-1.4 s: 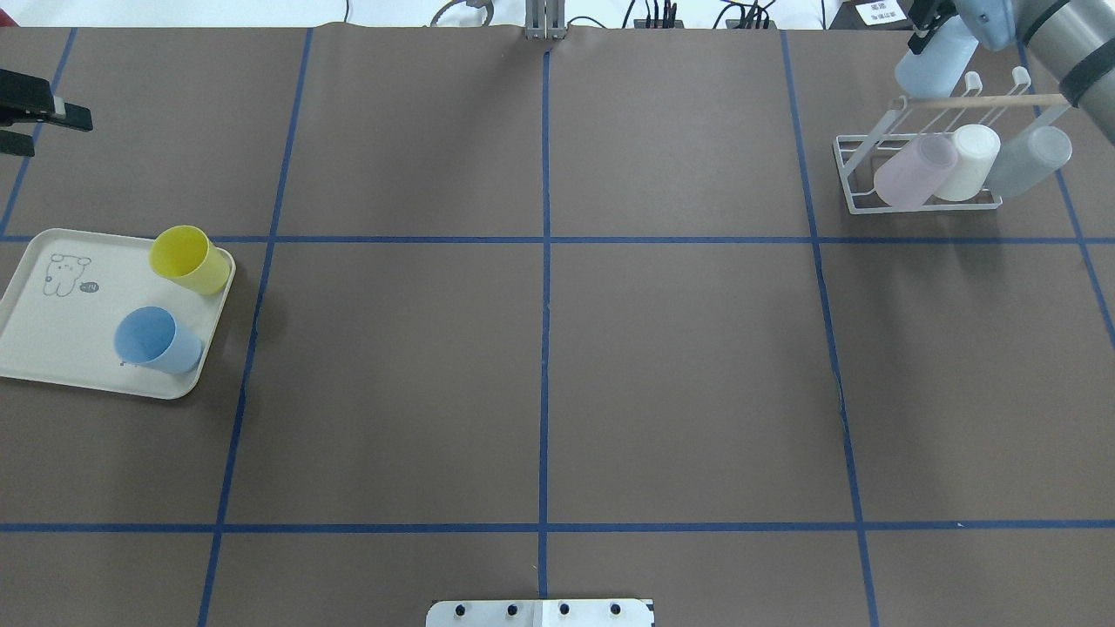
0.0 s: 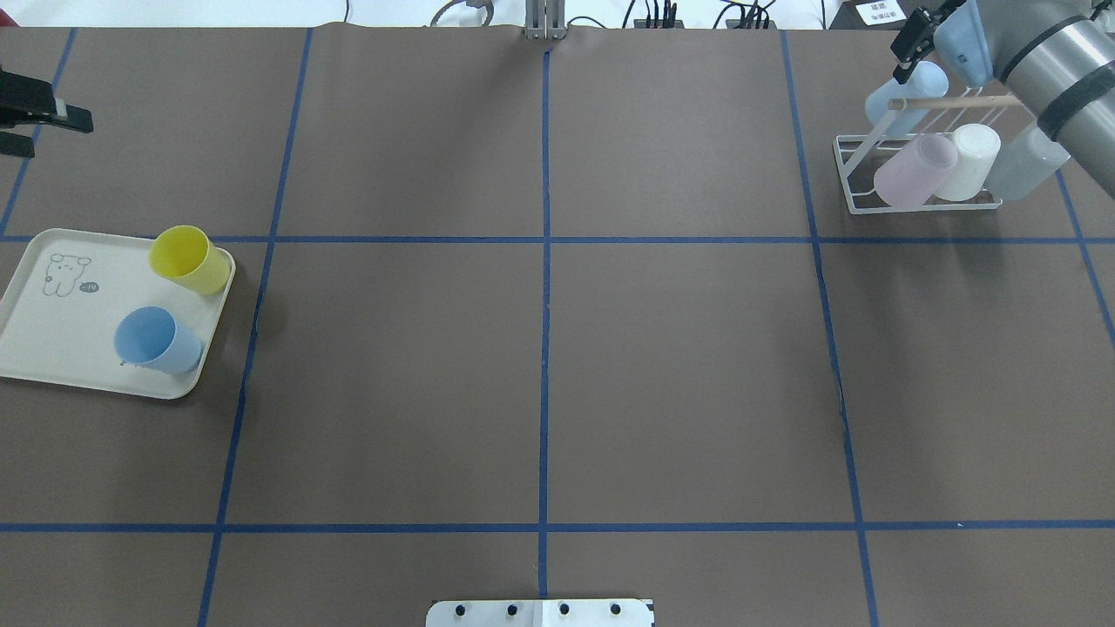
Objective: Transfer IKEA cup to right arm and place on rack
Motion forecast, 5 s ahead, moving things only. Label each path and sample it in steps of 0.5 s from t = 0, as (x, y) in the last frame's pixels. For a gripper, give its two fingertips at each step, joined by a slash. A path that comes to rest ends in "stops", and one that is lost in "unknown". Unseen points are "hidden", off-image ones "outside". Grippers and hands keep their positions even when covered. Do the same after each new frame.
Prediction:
light blue cup: (159, 341) (159, 341) (159, 341) (159, 341) (159, 341) (159, 341) (182, 325) (187, 319) (234, 265) (329, 239) (425, 234)
robot's left gripper: (35, 147)/(88, 124) (2, 164)/(63, 152) (21, 242)/(88, 237) (74, 320)/(140, 318) (89, 338)/(151, 338) (108, 343)/(149, 342) (161, 331)/(163, 330) (152, 315)/(155, 315) (195, 282)/(197, 282) (289, 249)/(291, 248) (399, 276)/(401, 274)
robot's right gripper: (899, 80)/(953, 66) (898, 37)/(956, 23) (926, 55)/(989, 44) (945, 96)/(1009, 88) (946, 111)/(1009, 102) (945, 116)/(1008, 107) (944, 117)/(1006, 109) (937, 120)/(999, 112) (861, 134)/(923, 135) (760, 163)/(816, 178) (680, 184)/(722, 218)

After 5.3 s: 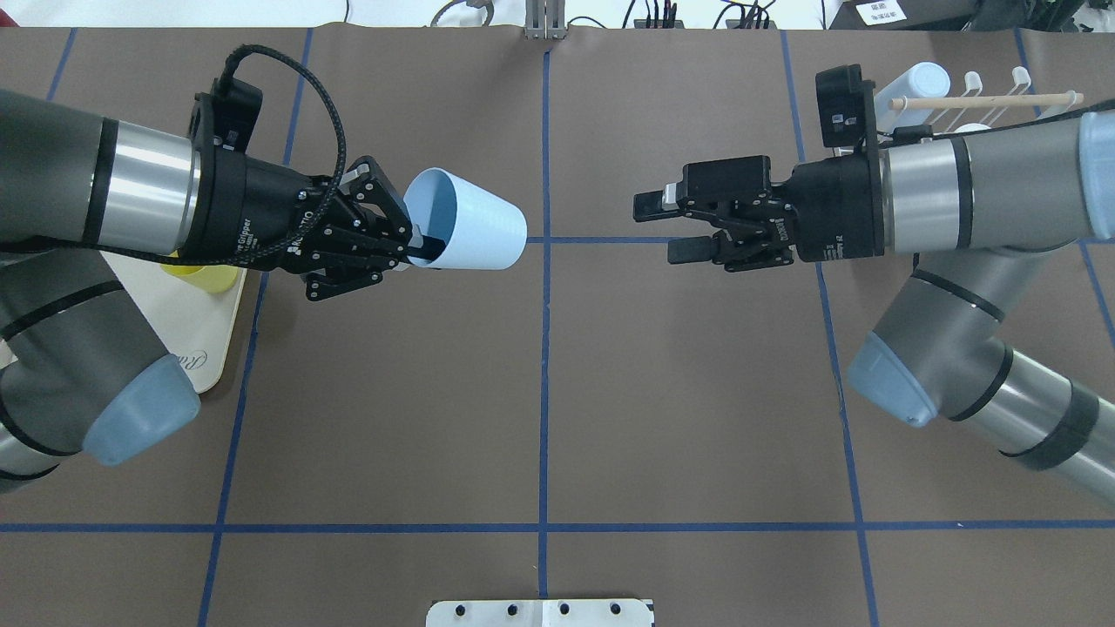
light blue cup: (463, 221) (473, 211) (485, 213) (502, 238) (512, 241) (522, 254) (530, 266) (530, 266) (531, 266) (536, 263) (565, 233)
robot's left gripper: (438, 259)/(439, 257) (460, 234)/(461, 231) (475, 267)/(475, 263) (493, 283)/(493, 279) (502, 286)/(502, 282) (509, 306)/(509, 303) (517, 315)/(517, 311) (518, 315)/(518, 312) (517, 316)/(517, 311) (502, 348)/(500, 263) (423, 298)/(414, 194)
robot's right gripper: (638, 207)/(670, 247) (602, 221)/(611, 272) (582, 211)/(581, 267) (570, 239)/(562, 292) (572, 247)/(557, 300) (571, 240)/(555, 295) (565, 244)/(550, 296) (557, 248)/(545, 290) (556, 247)/(545, 289) (564, 246)/(550, 287) (592, 215)/(578, 255)

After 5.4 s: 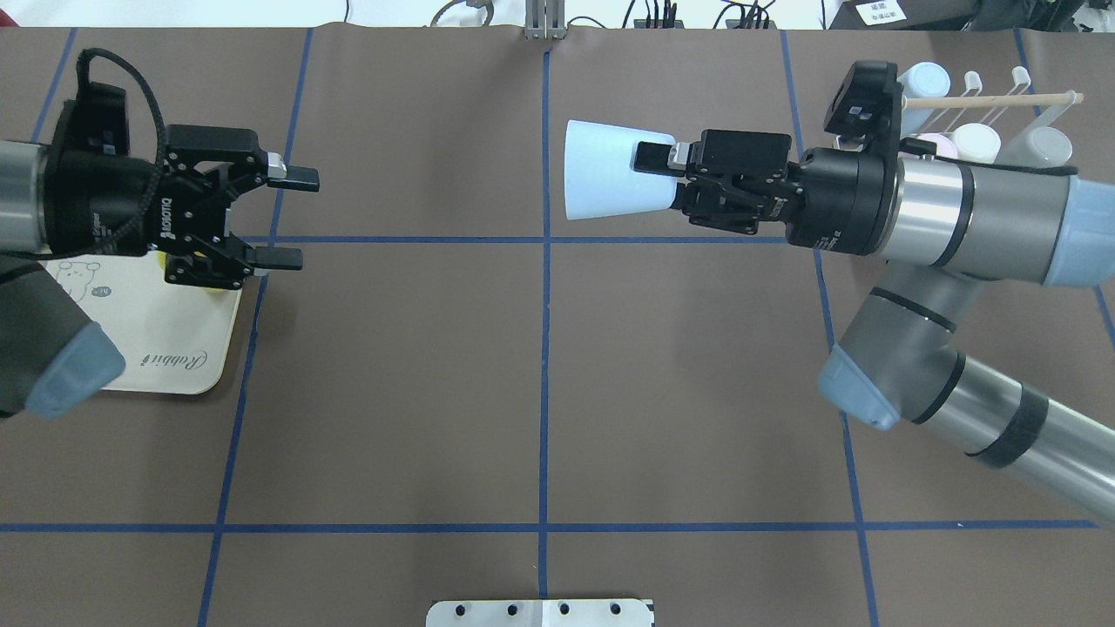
light blue cup: (618, 171) (698, 113) (827, 40) (930, 9) (967, 6) (994, 11) (998, 29) (993, 46) (989, 64) (987, 81) (979, 93)
robot's left gripper: (317, 260)/(327, 187) (234, 203)/(264, 147) (185, 175)/(228, 133) (130, 159)/(183, 127) (118, 165)/(172, 135) stops
robot's right gripper: (635, 157)/(637, 188) (702, 100)/(724, 117) (825, 26)/(859, 31) outside outside (994, 5)/outside (989, 26)/(1025, 9) (986, 39)/(1022, 21) (984, 58)/(1019, 40) (979, 76)/(1013, 58) (968, 85)/(1004, 66)

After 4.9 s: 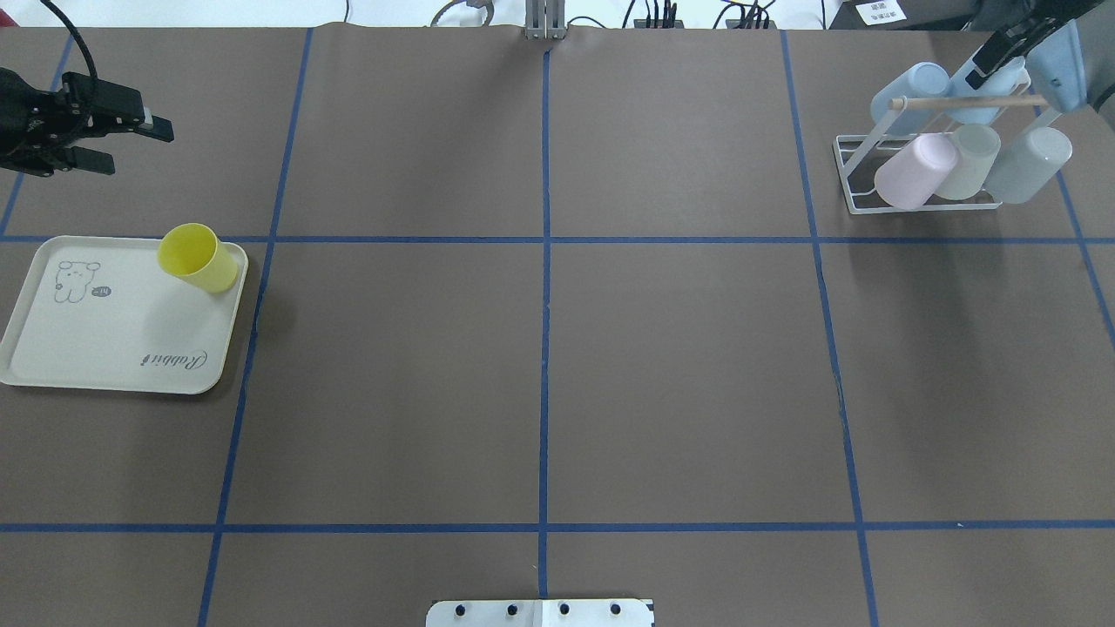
light blue cup: (984, 89) (963, 105) stops
yellow cup: (199, 258) (199, 258) (199, 258) (199, 258) (199, 258) (199, 258) (199, 258) (199, 258) (199, 258) (192, 244) (184, 228)
robot's left gripper: (116, 163)/(170, 133) (113, 164)/(167, 134) (62, 186)/(120, 170) (20, 213)/(88, 209) (17, 233)/(87, 234) (48, 256)/(115, 260) (99, 251)/(162, 256) (115, 244)/(178, 248) (132, 256)/(190, 261) (158, 266)/(186, 268) (171, 258)/(173, 259)
robot's right gripper: (971, 83)/(1006, 65) (960, 86)/(1008, 60) (952, 57)/(1001, 32) (949, 46)/(998, 28) (953, 52)/(1003, 35) (954, 58)/(1004, 42) stops

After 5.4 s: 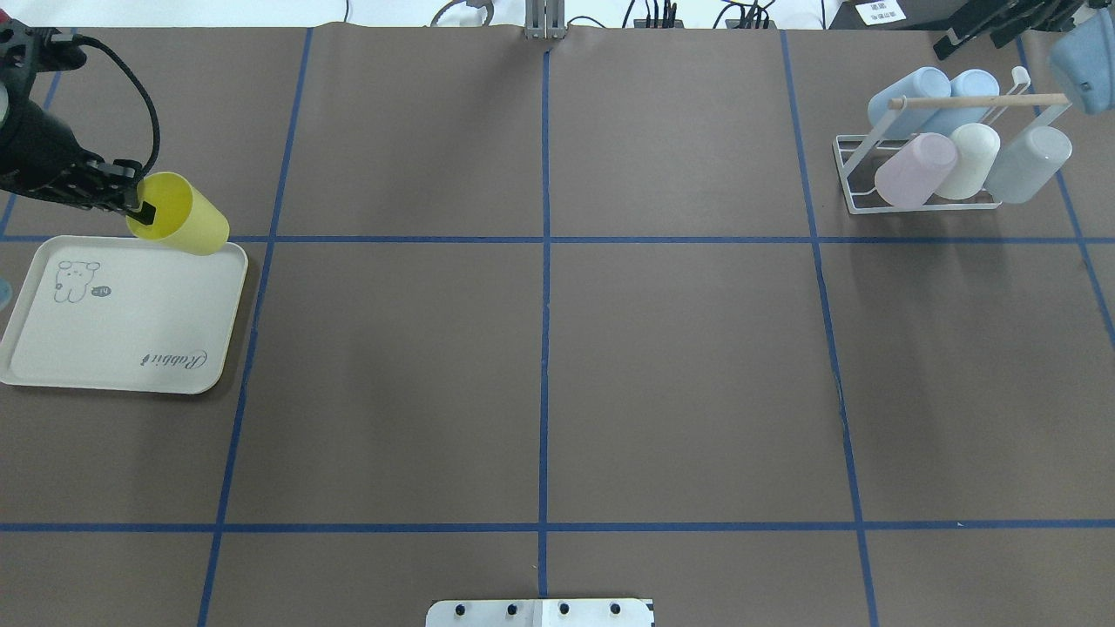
yellow cup: (178, 214) (231, 206) (325, 215) (390, 217) (424, 207) (458, 198) (469, 192) (476, 201) (485, 208) (498, 212) (509, 216)
robot's left gripper: (149, 219)/(151, 219) (224, 213)/(226, 212) (327, 239)/(329, 238) (408, 242)/(410, 240) (434, 238)/(435, 236) (447, 233)/(448, 231) (450, 232)/(450, 229) (463, 249)/(463, 246) (476, 255)/(476, 252) (489, 260)/(489, 257) (503, 263)/(502, 259)
robot's right gripper: (938, 54)/(990, 43) (828, 67)/(888, 71) (709, 87)/(767, 114) (625, 105)/(669, 155) (605, 102)/(628, 171) (597, 105)/(607, 181) (585, 120)/(587, 196) (570, 147)/(567, 218) (557, 167)/(554, 233) (555, 172)/(552, 238) (551, 175)/(549, 237)

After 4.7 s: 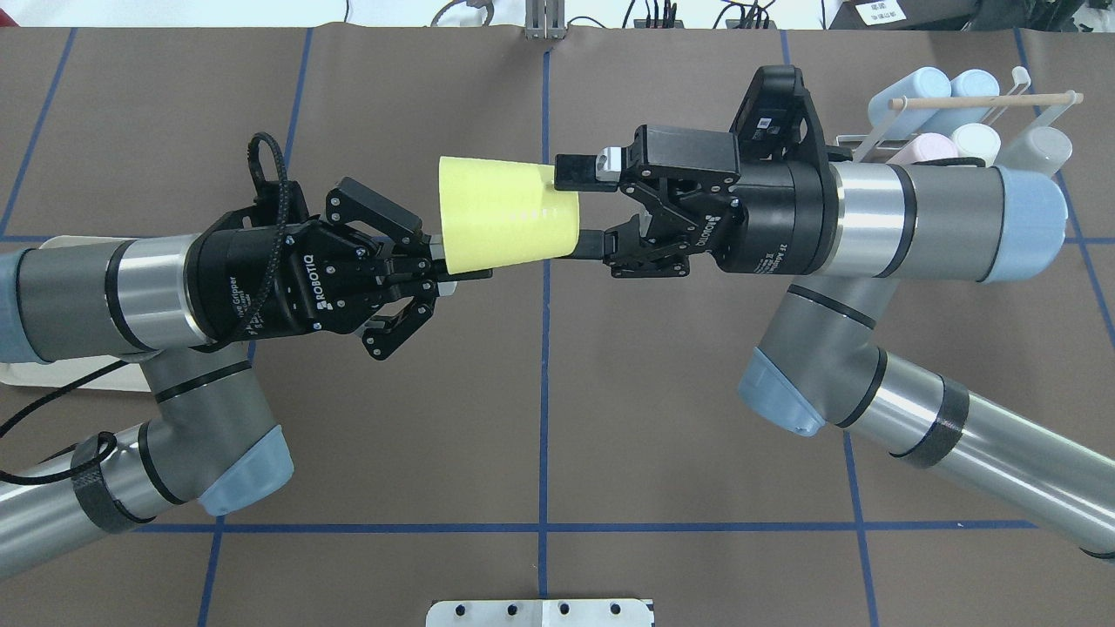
yellow cup: (505, 214) (514, 218) (522, 221) (549, 212) (596, 190) (643, 168) (798, 102) (956, 36) (1052, 4) (1068, 28) (1068, 26)
robot's left gripper: (496, 260)/(496, 257) (508, 266)/(508, 263) (514, 268)/(513, 264) (507, 281)/(498, 221) (412, 258)/(386, 155) (323, 238)/(323, 161) (206, 191)/(225, 137) (152, 181)/(183, 142) (51, 129)/(97, 105) outside/(4, 102) outside
robot's right gripper: (554, 174)/(552, 239) (550, 176)/(548, 236) (544, 180)/(543, 232) (543, 182)/(542, 230) (562, 171)/(559, 218) (653, 139)/(657, 173) (785, 54)/(806, 78) outside outside (1065, 10)/(1109, 0) (1058, 10)/outside

